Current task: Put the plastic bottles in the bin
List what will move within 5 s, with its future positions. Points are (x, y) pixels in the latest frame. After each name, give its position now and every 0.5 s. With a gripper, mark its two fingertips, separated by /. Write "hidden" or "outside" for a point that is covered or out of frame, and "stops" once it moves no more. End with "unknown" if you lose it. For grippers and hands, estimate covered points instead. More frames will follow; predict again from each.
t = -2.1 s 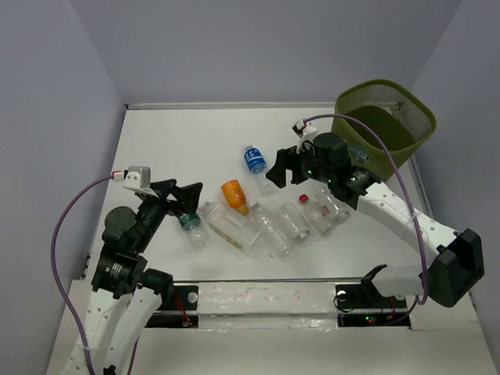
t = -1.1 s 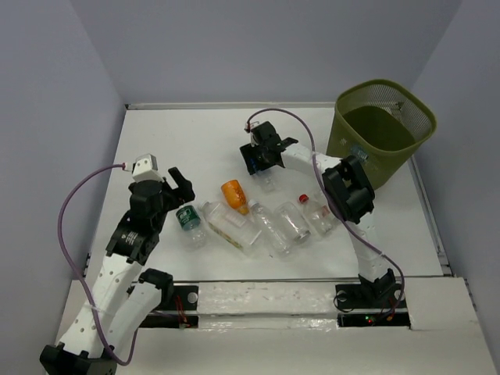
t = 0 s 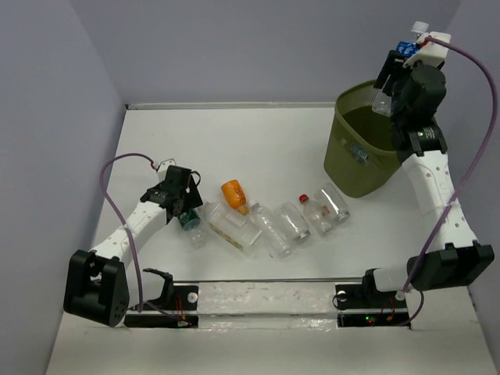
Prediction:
blue-label bottle: (397, 72) (366, 130) (378, 143) stops
orange bottle: (234, 196) (234, 196) (234, 196) (233, 194) (232, 189) (282, 133) (369, 65) hidden hidden hidden hidden
green-label bottle: (190, 223) (190, 223) (186, 222) (180, 204) (173, 181) (178, 163) (215, 133) (286, 95) (343, 82) (364, 98) hidden
robot's left gripper: (167, 211)/(193, 201) (168, 214)/(193, 205) (170, 213)/(187, 206) (161, 184)/(179, 175) (155, 171)/(174, 162) (159, 160)/(177, 151) (194, 126)/(213, 119) (276, 78)/(300, 73) (327, 71)/(351, 67) (346, 81)/(378, 79) (334, 66)/(370, 69)
robot's right gripper: (390, 63)/(416, 69) (362, 85)/(392, 90) (241, 166)/(261, 157) (226, 187)/(244, 179) (222, 188)/(235, 183) (226, 136)/(243, 130) (389, 55)/(413, 64) (380, 96)/(403, 104) (371, 161)/(371, 161) (360, 174)/(360, 174) (350, 174)/(351, 173)

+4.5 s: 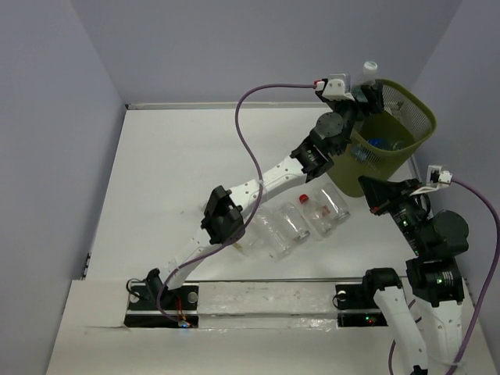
clear wide jar: (292, 223) (292, 223) (293, 222) (294, 222) (290, 212) (332, 145) (385, 90) hidden hidden hidden hidden
slim clear bottle: (270, 230) (270, 230) (270, 230) (270, 230) (269, 230) (270, 231) (273, 227) (275, 224) (273, 227) (270, 218) (270, 205)
robot's left gripper: (347, 82)/(379, 81) (326, 65)/(364, 68) (242, 182)/(270, 182) (215, 184)/(243, 184) (210, 189)/(240, 190) (223, 196)/(250, 198) (242, 196)/(268, 198) (280, 195)/(304, 197) (228, 178)/(253, 172) (203, 194)/(230, 186) (198, 211)/(224, 205)
robot's right gripper: (359, 174)/(359, 174) (348, 174)/(349, 173) (301, 201)/(313, 198) (286, 226)/(306, 221) (279, 221)/(297, 216) (292, 144)/(315, 139) (379, 103)/(409, 113) (345, 134)/(355, 135) (288, 208)/(307, 202) (265, 224)/(282, 213) (263, 210)/(277, 201)

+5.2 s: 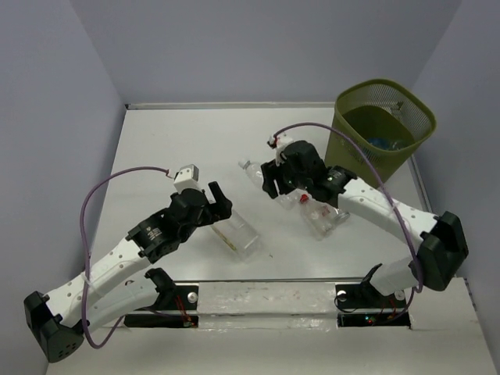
slim clear bottle: (270, 184) (390, 78) (367, 129) (366, 124) (365, 122) (365, 121) (365, 120) hidden hidden (364, 121) (362, 121)
red-cap bottle: (316, 215) (316, 215) (316, 215) (320, 214) (316, 214) (302, 215) (284, 218) (282, 208) (285, 190) (312, 144) (349, 99)
clear wide jar: (332, 203) (332, 203) (332, 203) (335, 203) (333, 204) (326, 208) (319, 212) (333, 160) (363, 116) (388, 130) (393, 143)
robot's left gripper: (204, 208)/(230, 203) (263, 197)/(287, 196) (289, 207)/(314, 205) (300, 212)/(323, 208) (303, 209)/(320, 205) (283, 207)/(301, 205) (271, 207)/(289, 206) (270, 195)/(288, 194) (270, 183)/(289, 182) (293, 129)/(314, 128) (338, 82)/(362, 82)
robot's right gripper: (264, 187)/(280, 178) (381, 80)/(405, 86) (371, 101)/(400, 110) (321, 167)/(345, 168) (324, 188)/(349, 193) (318, 195)/(343, 198) (307, 204)/(326, 205) (314, 172)/(331, 171) (375, 85)/(398, 91) (378, 113)/(401, 121) (347, 185)/(348, 185)

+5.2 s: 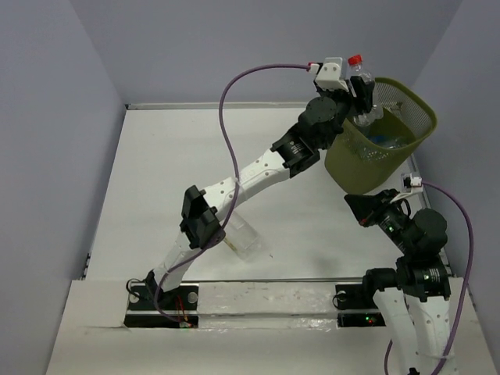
red-cap bottle: (364, 92) (366, 133) (356, 123) (356, 121) (356, 121) (356, 121) (356, 121) (356, 121) hidden (356, 121) (357, 121)
large yellow-label bottle: (231, 229) (231, 229) (231, 229) (231, 229) (232, 228) (233, 227) (236, 228) (250, 210) (351, 102) (388, 106) (385, 117)
robot's left gripper: (349, 81)/(372, 81) (358, 92)/(388, 99) (316, 46)/(356, 58) (191, 152)/(224, 149) (155, 184)/(184, 175) (156, 188)/(185, 179) (154, 188)/(183, 180) (154, 188)/(183, 180) (163, 186)/(192, 182) (166, 185)/(195, 182) (169, 184)/(198, 183)
robot's right gripper: (344, 193)/(345, 193) (336, 201)/(337, 201) (328, 197)/(329, 196) (248, 223)/(265, 209) (222, 220)/(240, 202) (217, 223)/(235, 205) (221, 227)/(240, 209) (225, 223)/(243, 207) (351, 85)/(382, 89) (383, 92)/(414, 101) (385, 82)/(394, 84)

